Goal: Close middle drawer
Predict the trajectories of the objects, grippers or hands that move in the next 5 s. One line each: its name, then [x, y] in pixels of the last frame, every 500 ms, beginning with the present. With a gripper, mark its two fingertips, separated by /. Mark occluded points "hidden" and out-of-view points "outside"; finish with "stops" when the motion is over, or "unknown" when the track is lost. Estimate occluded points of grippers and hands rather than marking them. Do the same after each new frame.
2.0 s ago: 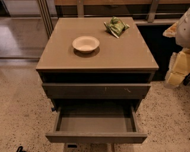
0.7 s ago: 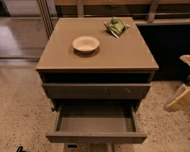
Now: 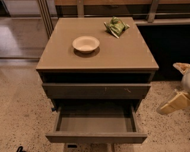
robot gripper: [173, 65]/[158, 111] [166, 75]/[157, 99] [161, 84]/[161, 88] [159, 89]/[159, 92] [154, 103]/[154, 106] [149, 114]/[149, 116] [145, 125]/[144, 127] [144, 130]/[144, 133] [142, 134]/[142, 136] [140, 137]/[140, 140] [138, 139]/[137, 142]

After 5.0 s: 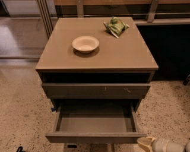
gray drawer: [96, 123] [96, 122] [96, 121] [96, 117] [96, 113] [96, 110] [96, 107] [96, 106] [96, 105] stops
robot gripper: [138, 139]/[137, 142] [136, 138]/[136, 140] [135, 136]/[135, 138] [132, 131]/[132, 133] [131, 126]/[131, 128] [128, 121]/[128, 123] [126, 116]/[126, 118] [127, 117]/[127, 119] [128, 118]/[128, 120] [130, 121]/[129, 123] [133, 129]/[133, 131]

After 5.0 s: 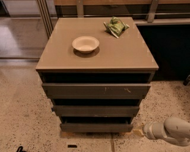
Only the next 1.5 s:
robot gripper: [133, 129]/[133, 131] [133, 129]/[133, 131] [139, 125]/[131, 135] [145, 121]/[129, 140]

